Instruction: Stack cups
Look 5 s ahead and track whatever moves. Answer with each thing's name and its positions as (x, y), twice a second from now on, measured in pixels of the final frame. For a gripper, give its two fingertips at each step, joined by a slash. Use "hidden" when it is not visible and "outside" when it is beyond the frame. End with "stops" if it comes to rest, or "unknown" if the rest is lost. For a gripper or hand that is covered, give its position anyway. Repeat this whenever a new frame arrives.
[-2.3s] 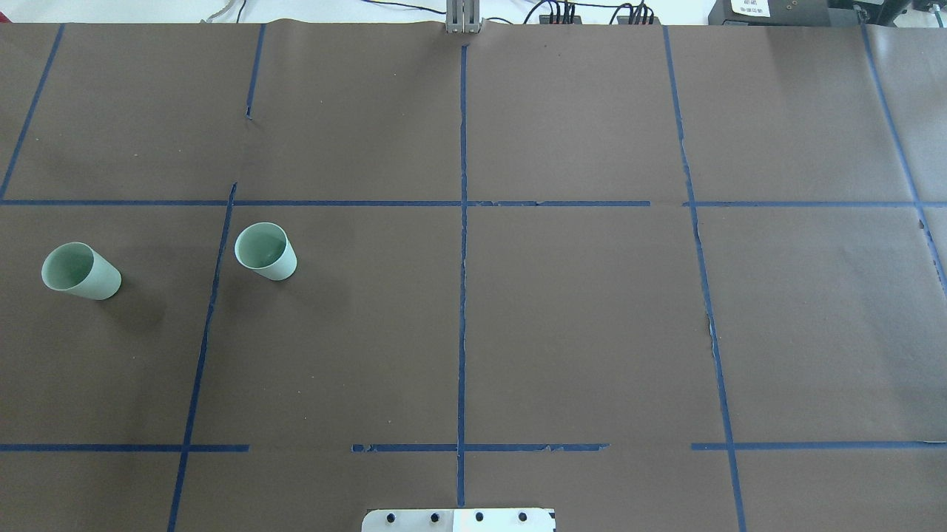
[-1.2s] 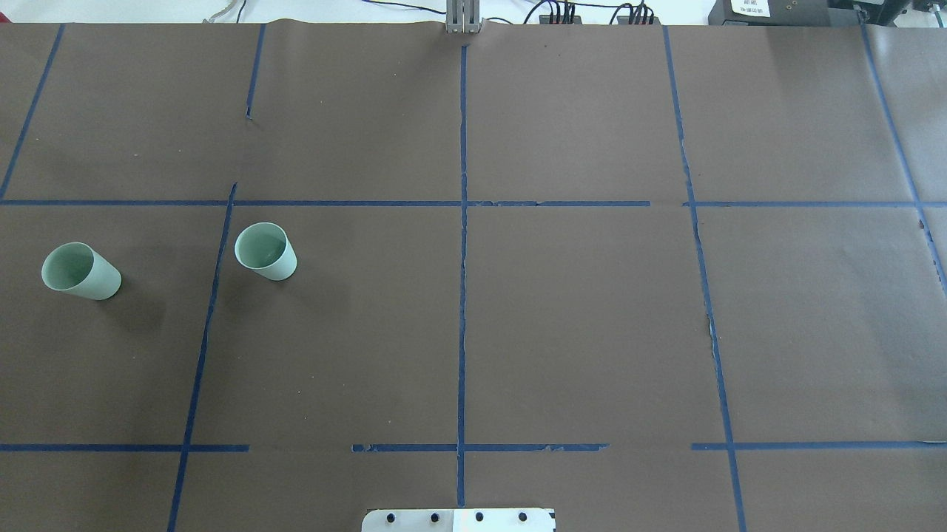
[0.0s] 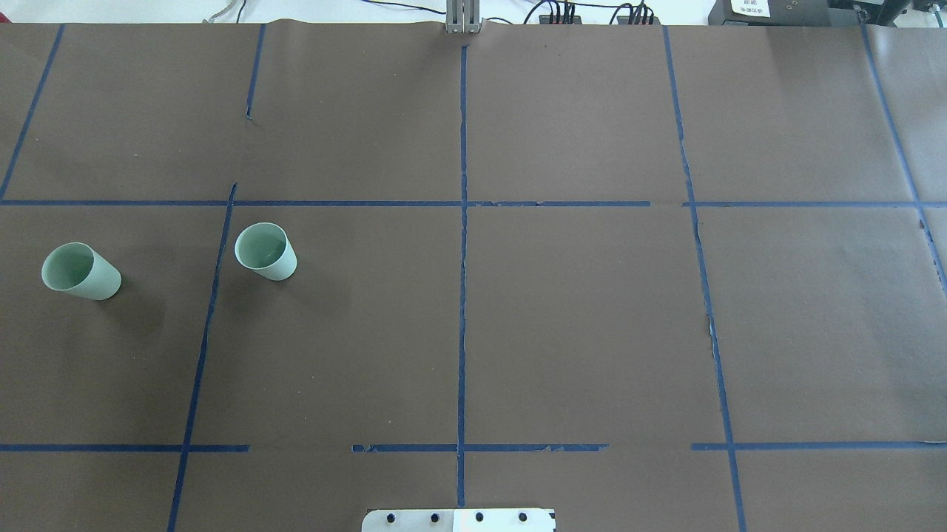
pale green cup: (81, 272) (81, 272) (81, 272) (81, 272) (81, 272) (90, 260) (136, 225) (225, 195) (237, 211) (245, 222) (251, 231)
robot's left gripper: outside outside/(18, 233) outside/(55, 252) (18, 267)/(76, 261) (33, 279)/(80, 274) (66, 269)/(69, 268) (108, 227)/(109, 226) (209, 214)/(211, 213) (222, 232)/(224, 231) (223, 238)/(224, 237) (225, 242)/(227, 241)

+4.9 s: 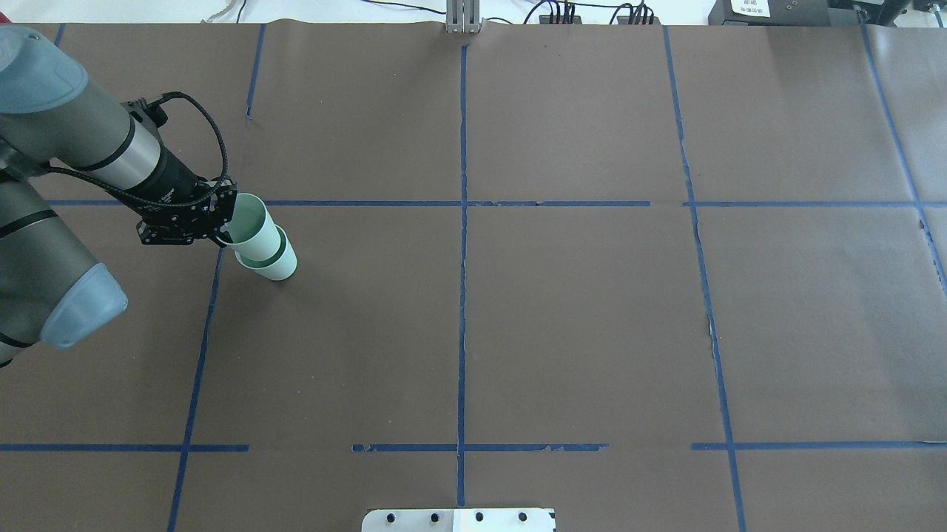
pale green cup: (249, 228) (262, 247) stops
robot's left gripper: (225, 242)/(227, 241) (217, 247)/(235, 237) (182, 252)/(213, 237) (4, 238)/(42, 230) outside outside outside outside outside outside outside

